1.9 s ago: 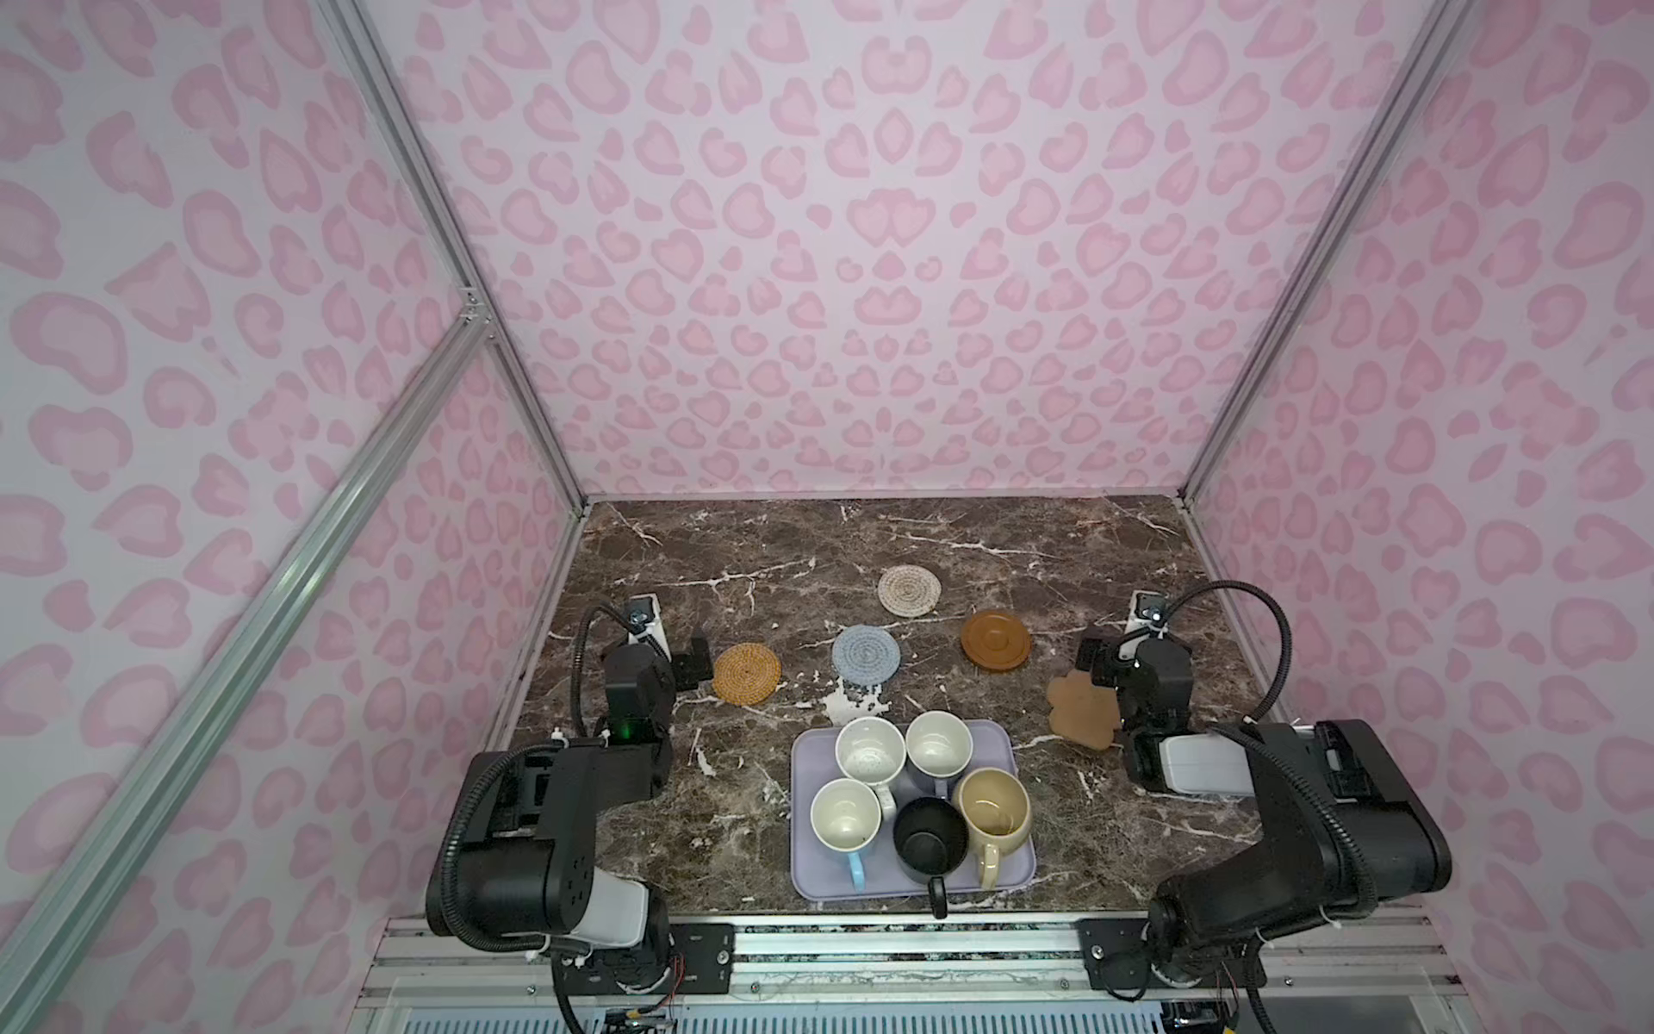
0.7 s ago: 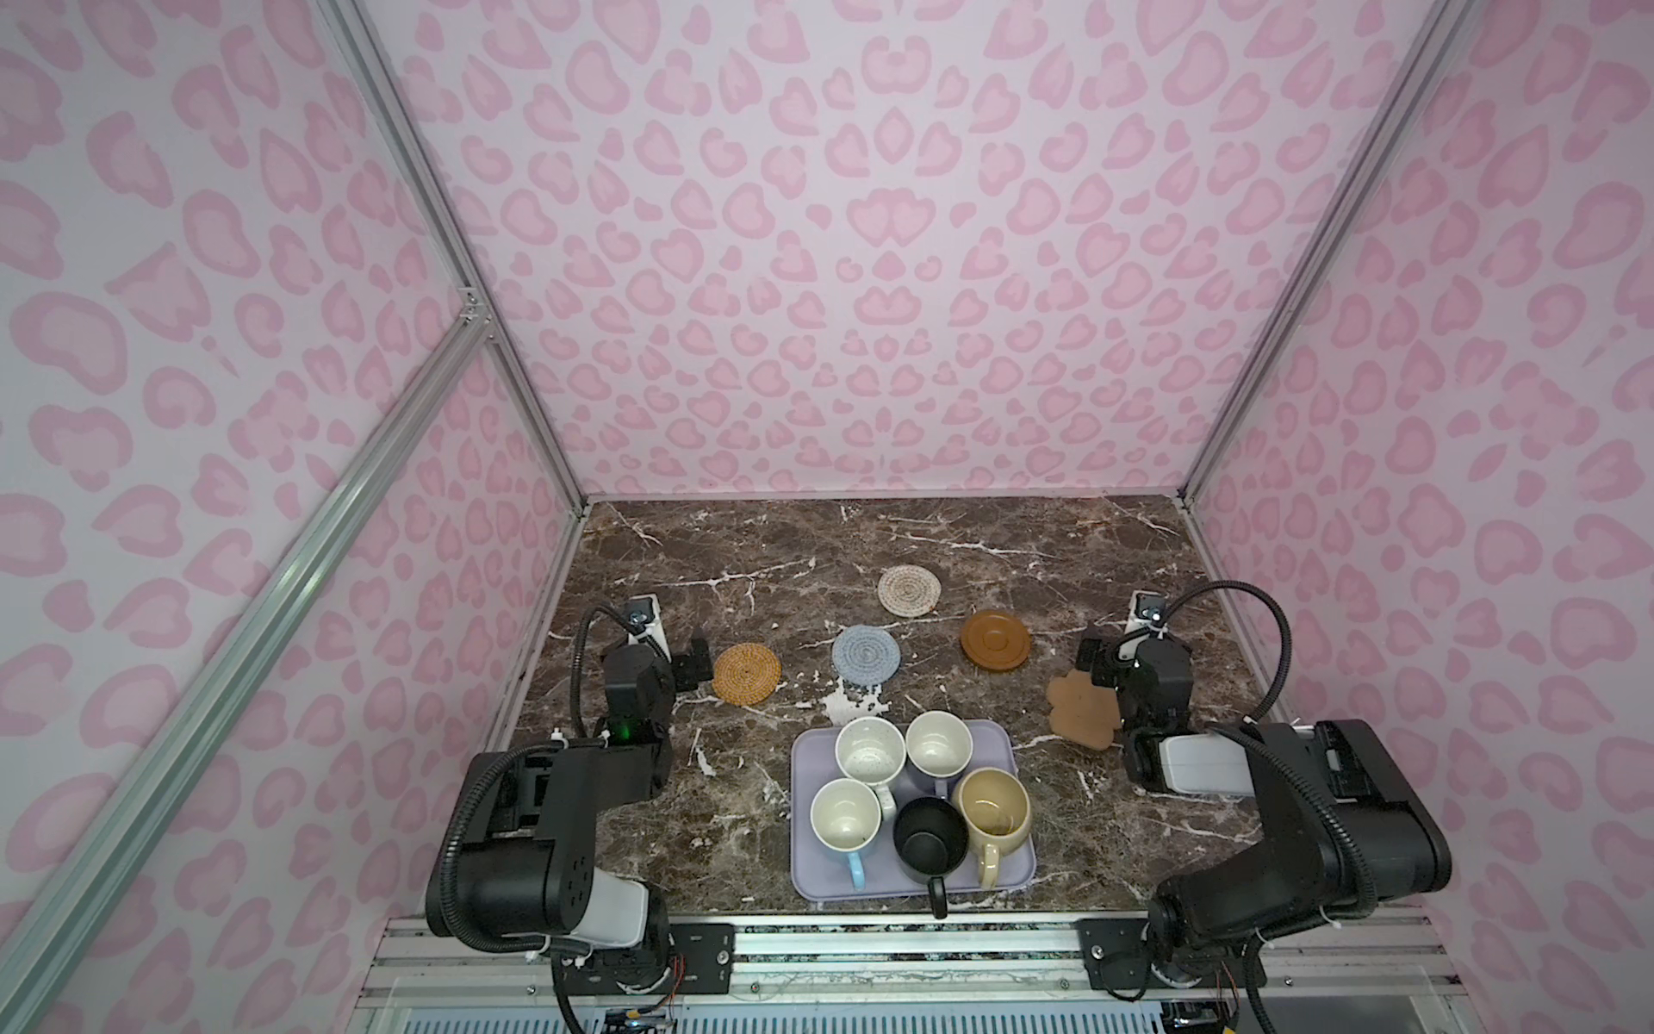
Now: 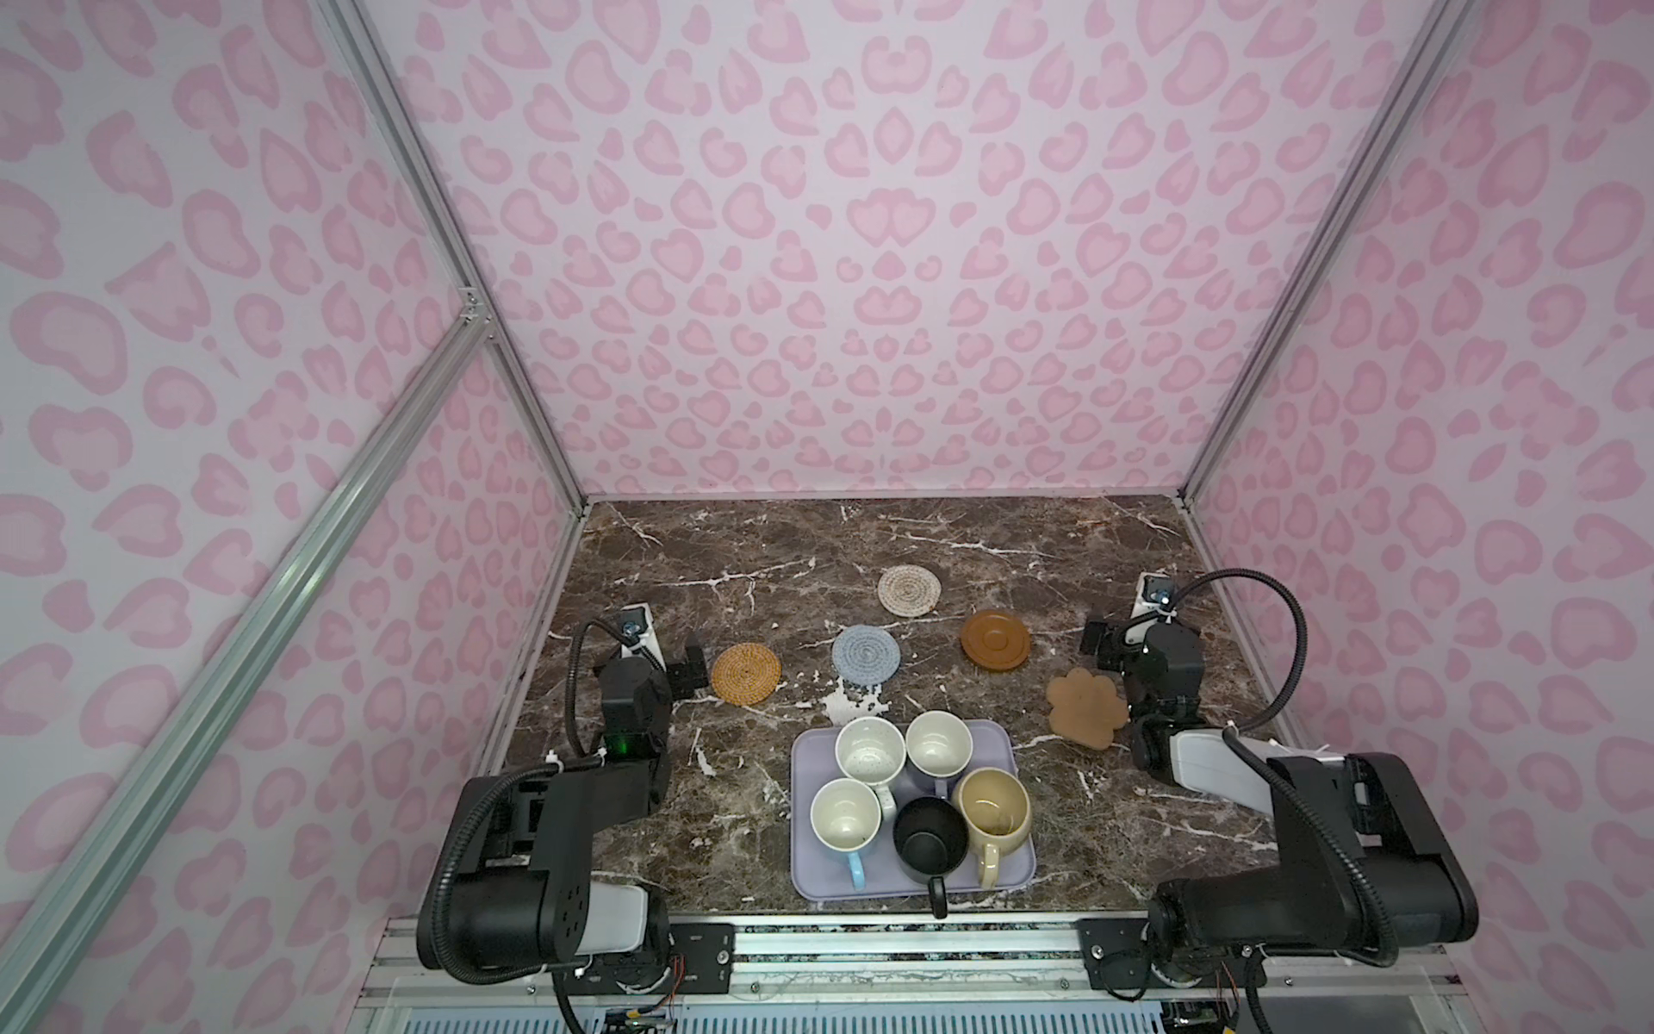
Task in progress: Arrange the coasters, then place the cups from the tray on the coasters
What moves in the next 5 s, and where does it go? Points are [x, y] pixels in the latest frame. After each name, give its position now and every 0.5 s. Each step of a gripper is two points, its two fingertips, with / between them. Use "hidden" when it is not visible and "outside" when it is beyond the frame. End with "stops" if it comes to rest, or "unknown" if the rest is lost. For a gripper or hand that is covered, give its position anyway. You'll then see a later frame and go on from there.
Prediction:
orange woven coaster: [747, 672] [747, 672] [747, 672] [747, 672] [748, 670] [755, 662] [762, 651] stops
robot's left gripper: [627, 642]/[692, 633] [617, 594]/[684, 583] [625, 622]/[675, 589] [699, 655]/[754, 623] [727, 675]/[774, 657] [744, 668]/[779, 656] [759, 643]/[792, 632] [761, 623]/[804, 607] [826, 613]/[869, 612] [830, 635]/[872, 641] [827, 636]/[863, 643]
robot's right gripper: [1096, 606]/[1165, 614] [1092, 559]/[1163, 563] [1041, 572]/[1097, 577] [926, 600]/[981, 575] [898, 626]/[950, 596] [896, 628]/[946, 599] [897, 627]/[947, 598] [902, 617]/[954, 589] [935, 598]/[994, 576] [949, 611]/[1007, 593] [943, 610]/[1001, 592]

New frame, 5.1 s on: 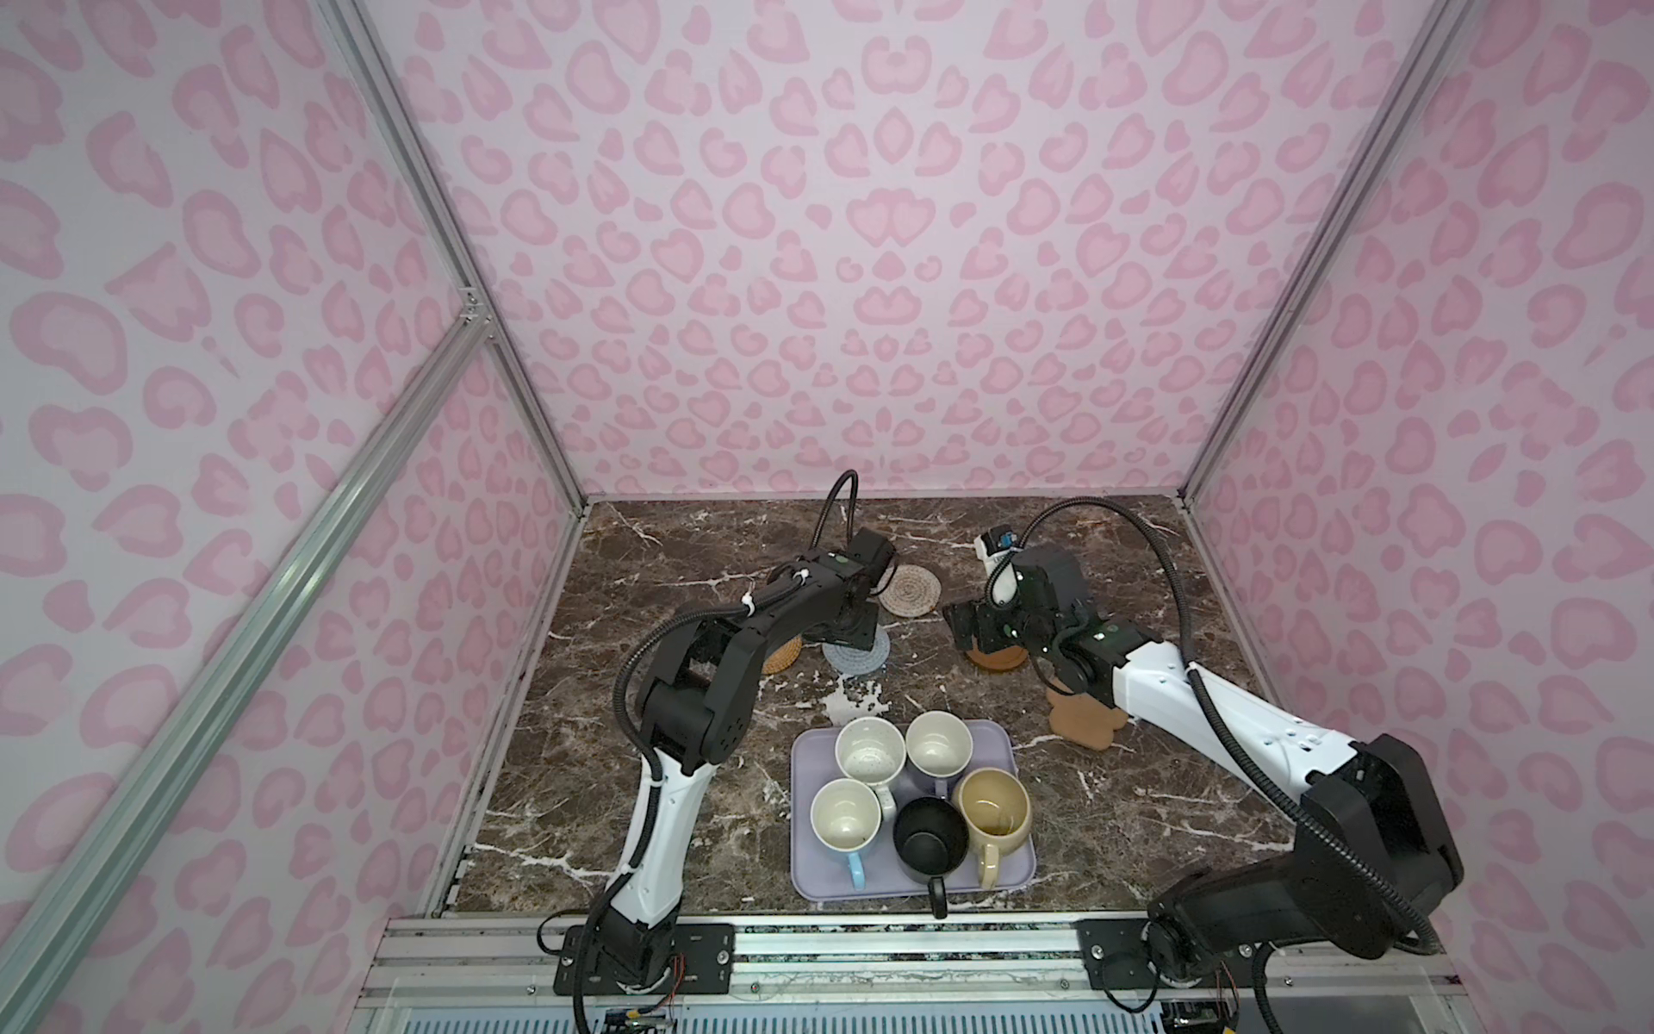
beige woven coaster: [907, 589] [907, 589] [907, 589] [907, 589] [907, 589] [907, 589] [907, 589] [912, 597] [923, 615] [912, 626] [912, 626]
robot's left gripper: [823, 632]/[859, 638] [810, 623]/[845, 627] [810, 613]/[848, 614] [801, 584]/[861, 573] [824, 575]/[877, 552] [833, 572]/[884, 549] [839, 584]/[889, 561] stops
robot's right gripper: [943, 611]/[1001, 593] [941, 612]/[998, 594] [934, 604]/[991, 586] [932, 574]/[992, 561] [936, 566]/[993, 558] [921, 571]/[972, 564] [915, 581]/[954, 575] [911, 584]/[941, 578] [928, 610]/[956, 602] [918, 619]/[944, 610] [917, 618]/[943, 609]

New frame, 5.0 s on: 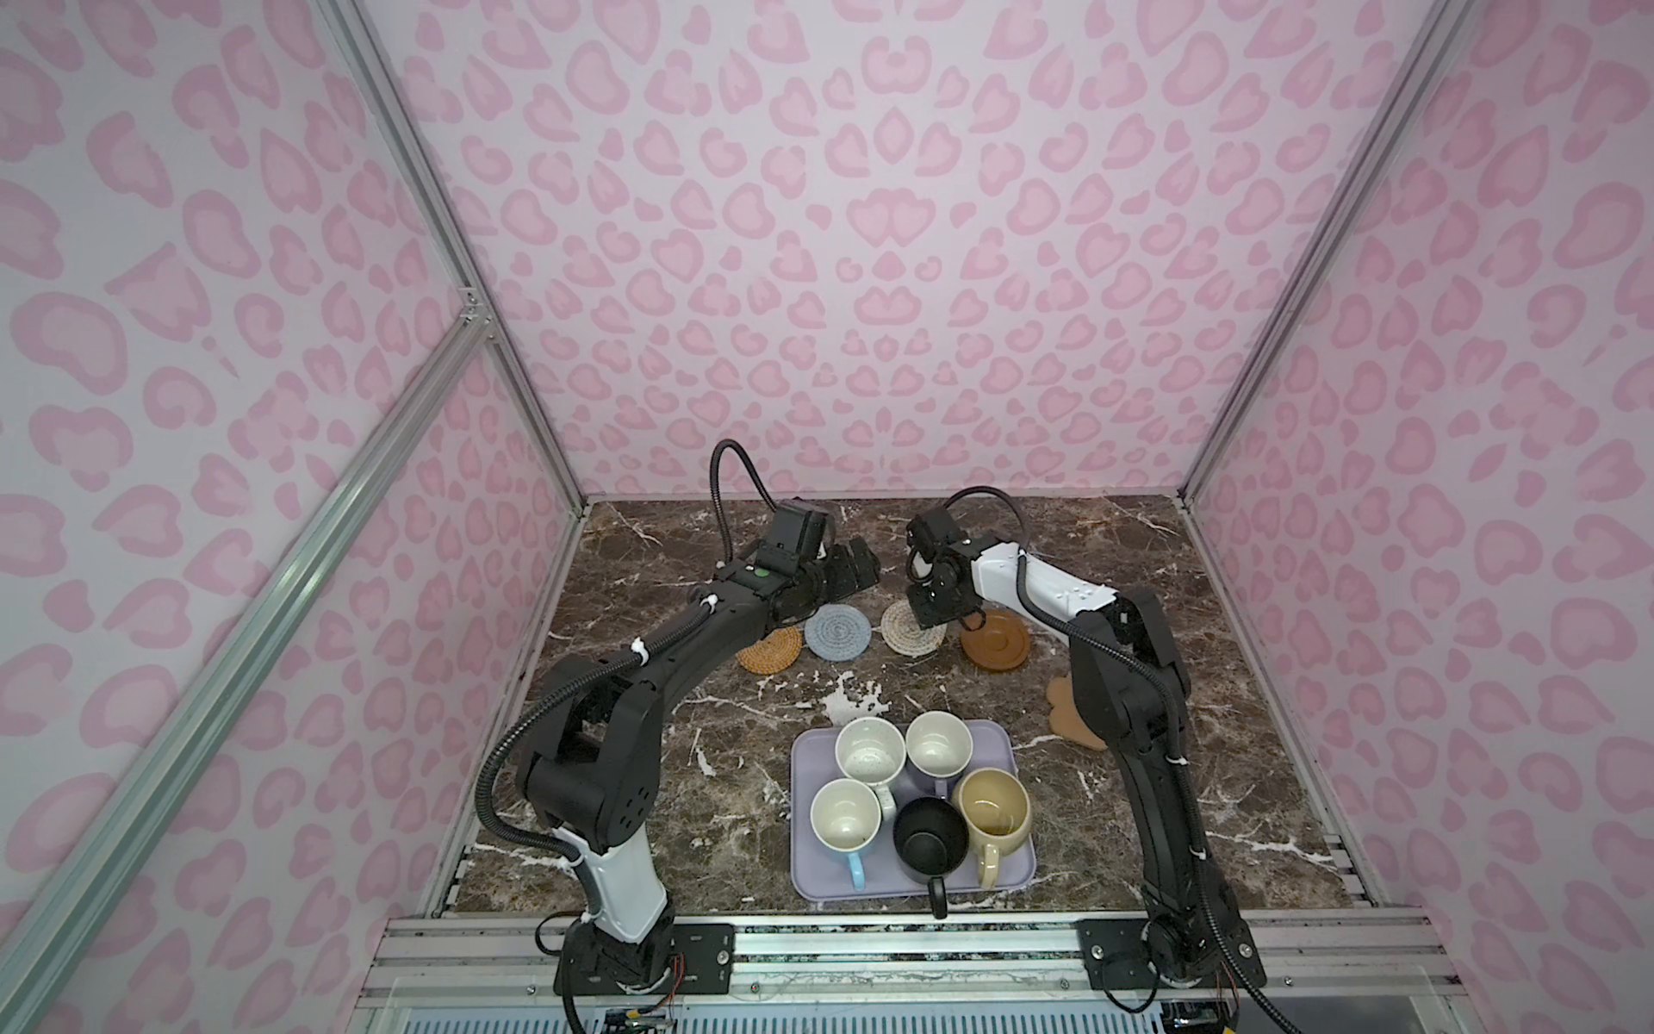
robot's left gripper: [828, 587]/[879, 563] [828, 587]/[879, 563] [825, 597]/[876, 573] [857, 587]/[908, 566] [902, 594]/[955, 574] [915, 608]/[968, 590] [918, 610]/[970, 592] [920, 607]/[972, 588] [918, 604]/[970, 585] [905, 596]/[958, 577] [939, 632]/[997, 622]
robot's right gripper: [917, 618]/[943, 609] [914, 619]/[939, 610] [910, 619]/[936, 610] [922, 600]/[982, 587] [976, 615]/[1036, 618] [993, 635]/[1036, 641] [999, 645]/[1032, 647] [994, 632]/[1023, 634] [985, 622]/[1018, 624] [982, 590]/[1032, 592] [1020, 612]/[1086, 616]

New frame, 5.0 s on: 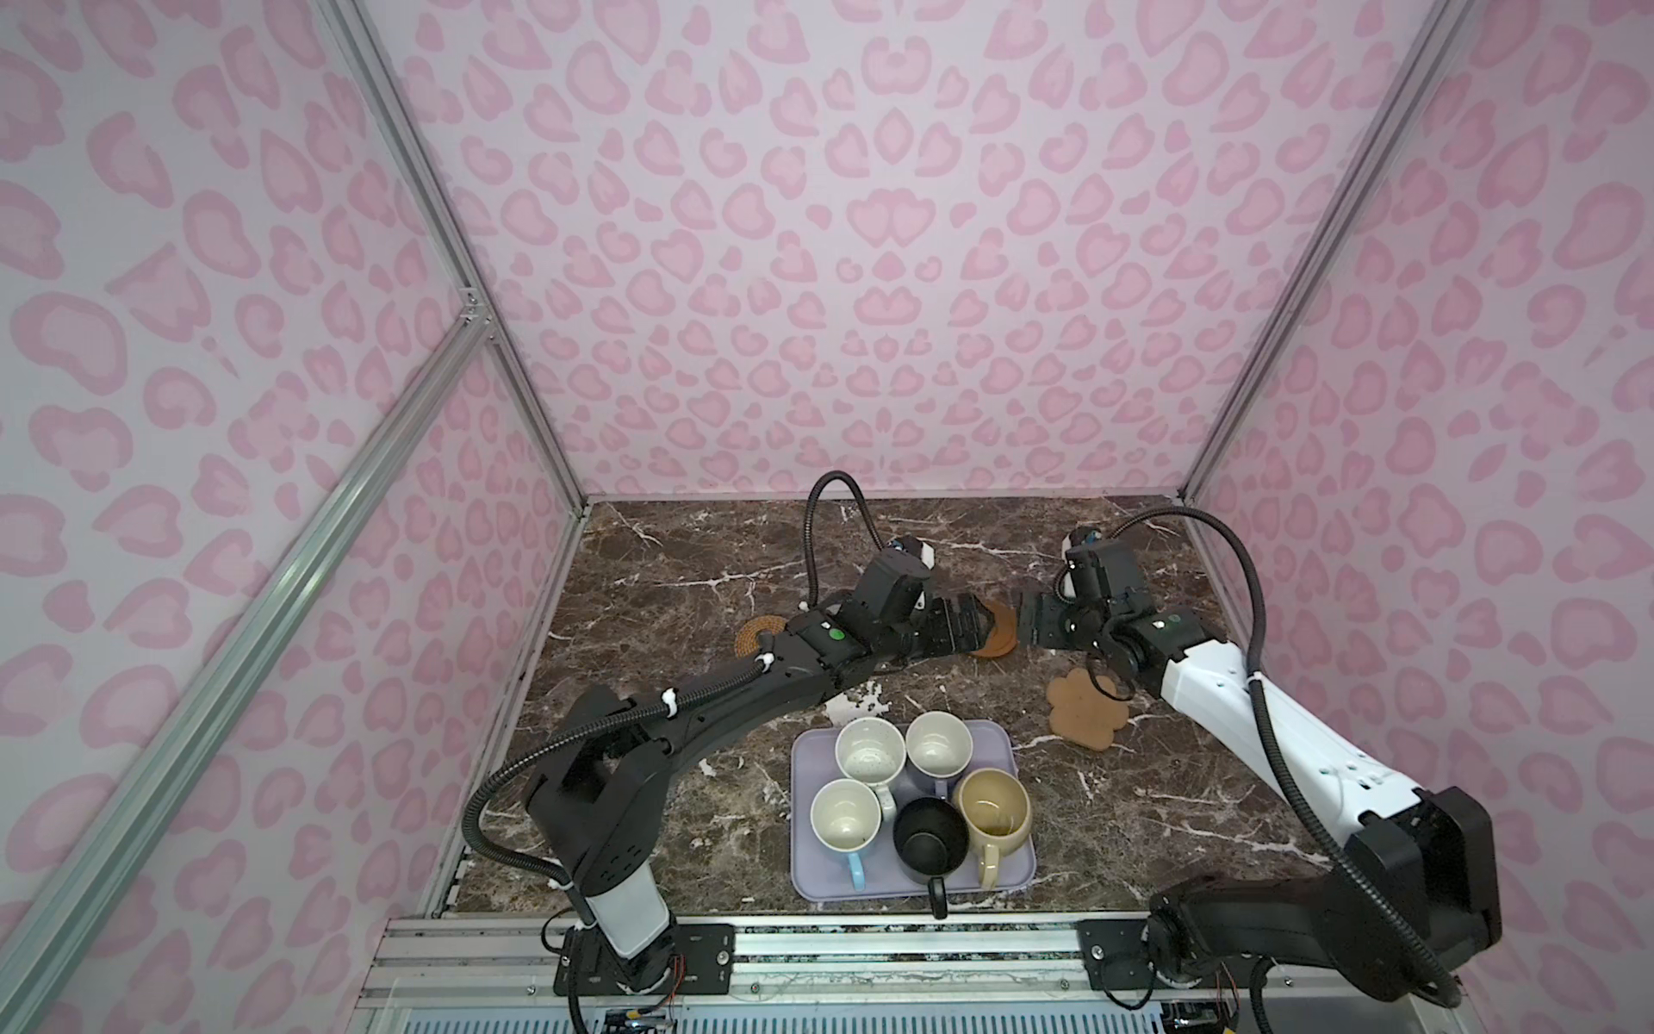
paw-shaped cork coaster: [1085, 708] [1085, 708] [1085, 708] [1085, 708] [1085, 708] [1082, 701] [1073, 681] stops
robot's left gripper: [939, 632]/[997, 621] [995, 652]/[1058, 653] [999, 665]/[1061, 667] [987, 660]/[1048, 661] [974, 662]/[1034, 663] [974, 660]/[1034, 662] [973, 656]/[1033, 657] stops
robot's right gripper: [1019, 612]/[1086, 616] [1073, 694]/[1141, 713] [1073, 714]/[1121, 733] [1079, 710]/[1123, 727] [1077, 719]/[1114, 732] [1078, 717]/[1108, 727] [1070, 696]/[1099, 704] [1070, 692]/[1097, 697] stops

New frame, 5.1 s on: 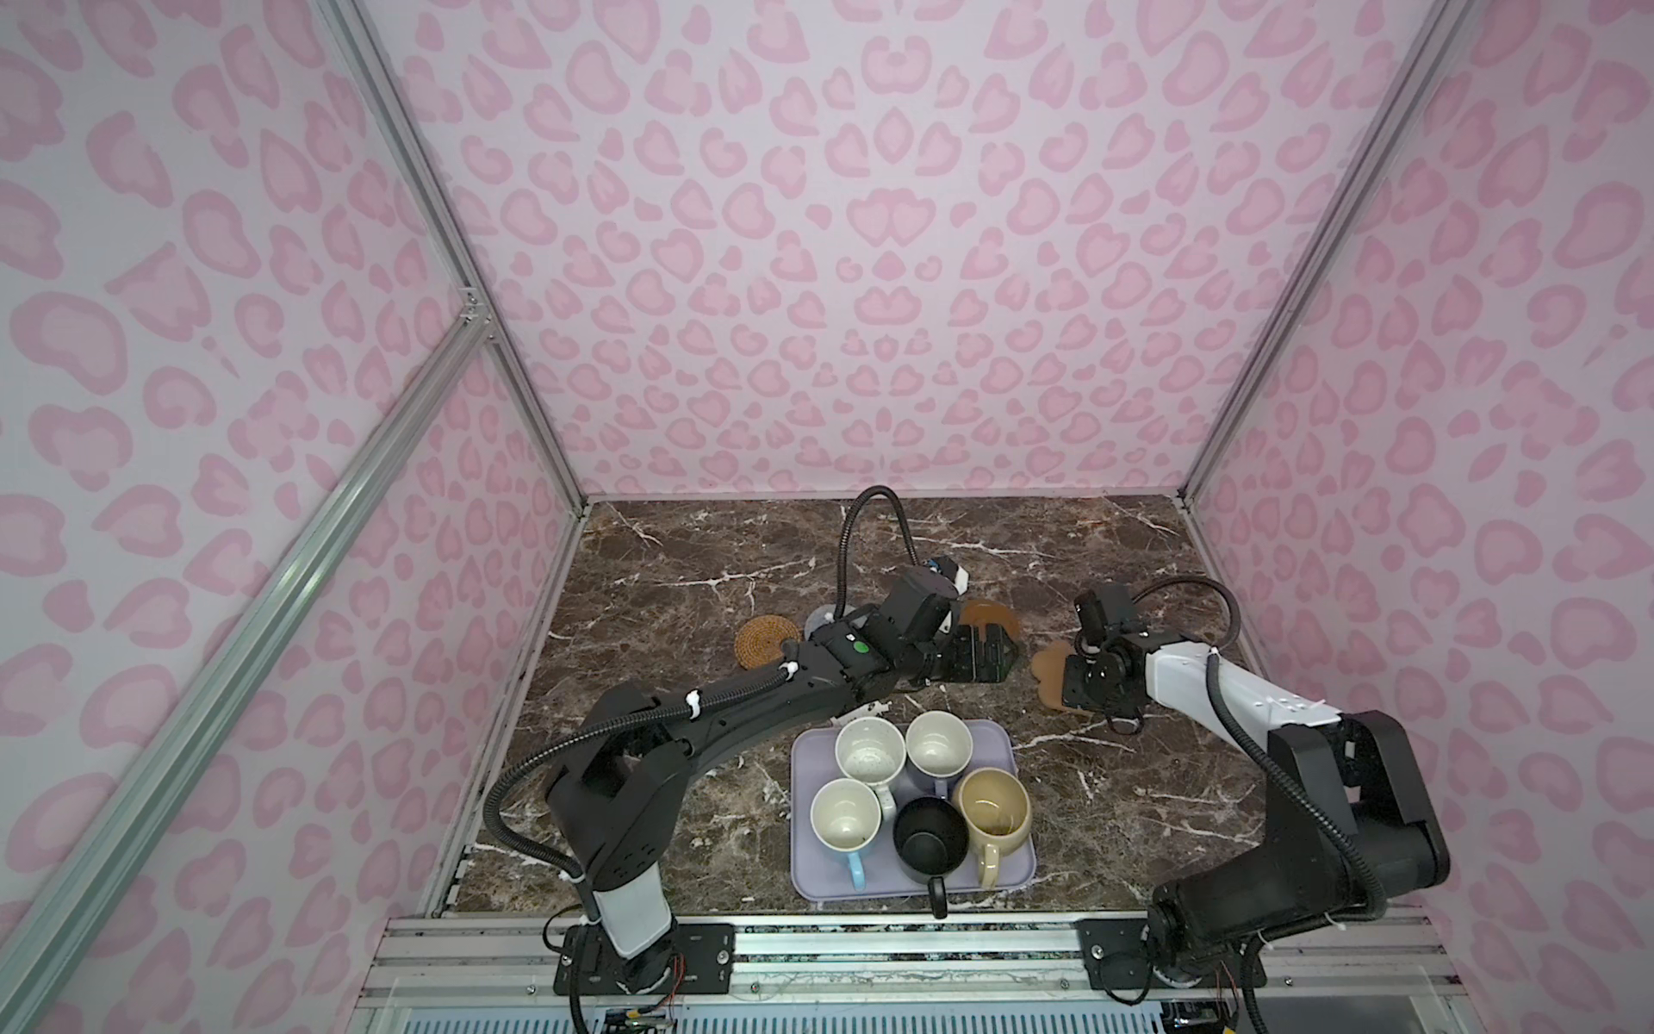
paw-shaped cork coaster: [1070, 675] [1070, 675] [1071, 656] [1072, 640] stops
robot's left gripper: [961, 655]/[1020, 654] [961, 659]/[1020, 657] [960, 659]/[1019, 657] [959, 658]/[1018, 657] [958, 657]/[1017, 655] [959, 648]/[1018, 646] [962, 645]/[1022, 643] [948, 639]/[1010, 639] [881, 667]/[946, 670] [828, 745]/[902, 755] [831, 766]/[903, 781]
robot's right gripper: [1069, 694]/[1104, 701] [1060, 715]/[1093, 722] [1066, 692]/[1098, 699] [1061, 672]/[1091, 678] [1099, 663]/[1135, 675] [1111, 627]/[1141, 640] [1097, 618]/[1126, 629] [1094, 613]/[1127, 625] [1055, 589]/[1119, 599] [995, 667]/[1058, 659] [990, 679]/[1049, 672]

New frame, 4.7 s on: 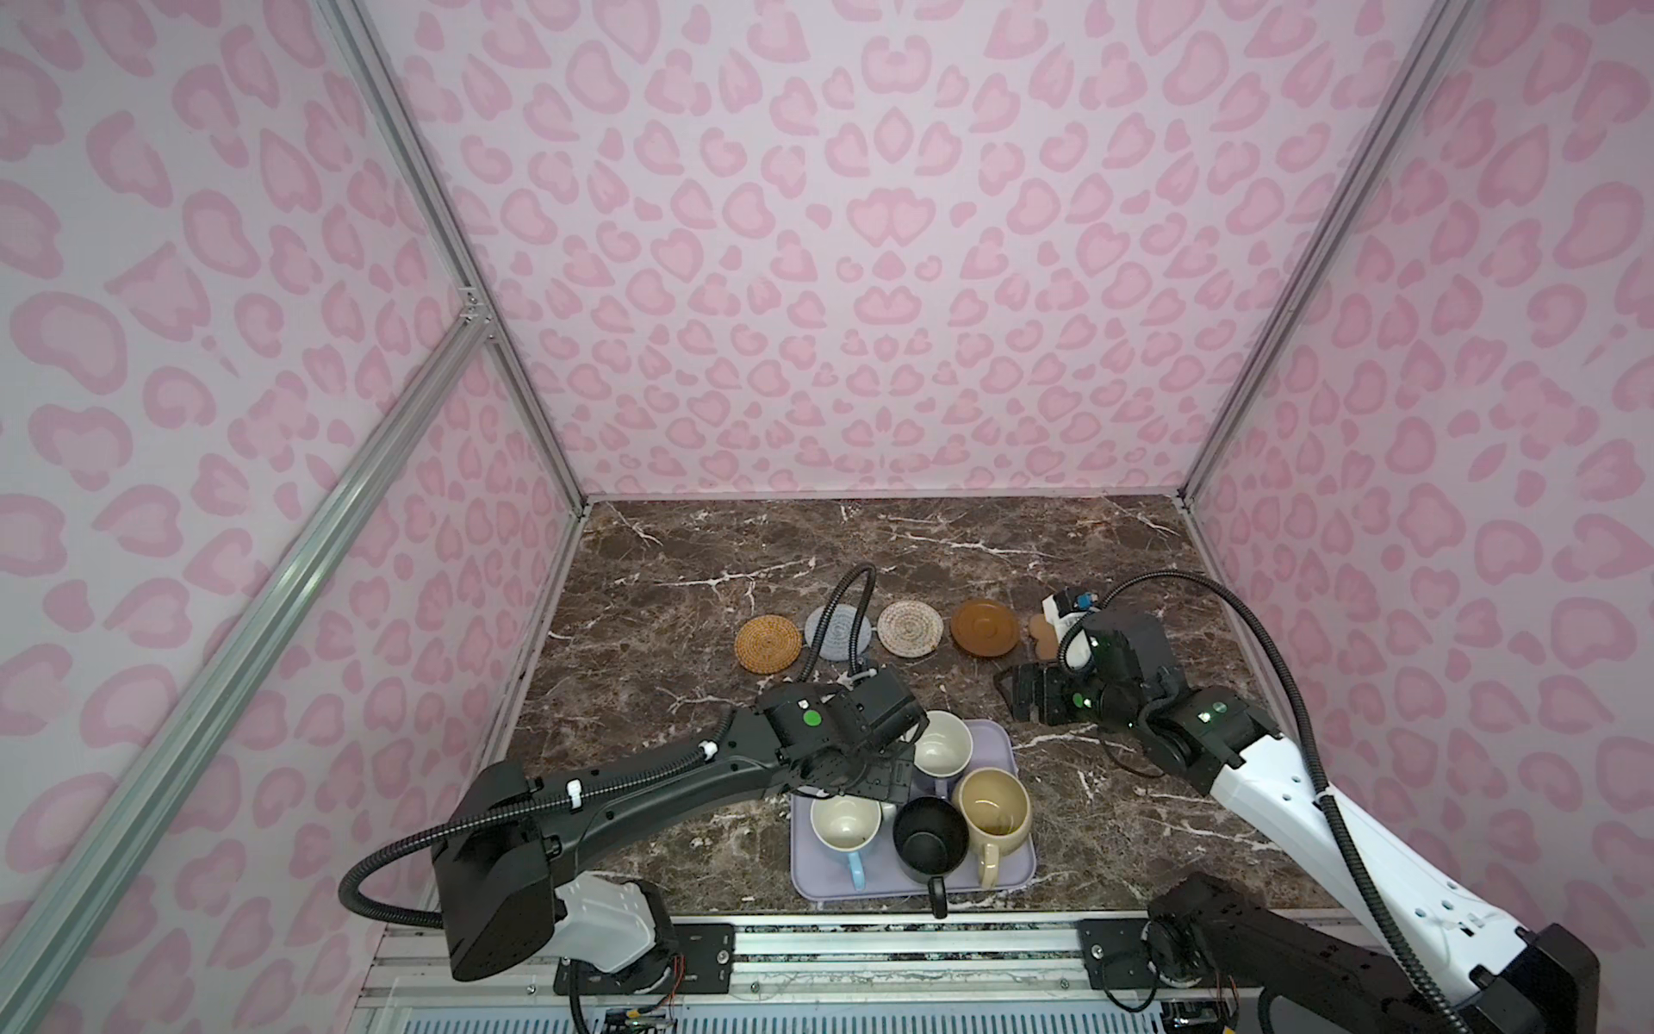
robot's left gripper: [827, 763]/[899, 776] [835, 769]/[901, 784] [837, 767]/[889, 780] [834, 763]/[877, 774] [837, 767]/[868, 775] [847, 771]/[861, 774] [851, 765]/[865, 767] [839, 744]/[854, 745] [788, 675]/[802, 674] [762, 635]/[775, 633] [770, 633]/[782, 631]
robot's right gripper: [994, 680]/[1056, 673] [990, 679]/[1049, 673] [993, 675]/[1052, 671] [993, 674]/[1051, 671] [989, 672]/[1046, 670] [986, 674]/[1042, 672] [983, 670]/[1037, 668] [929, 687]/[977, 667] [872, 646]/[924, 626] [841, 605]/[892, 591] [855, 612]/[904, 605]

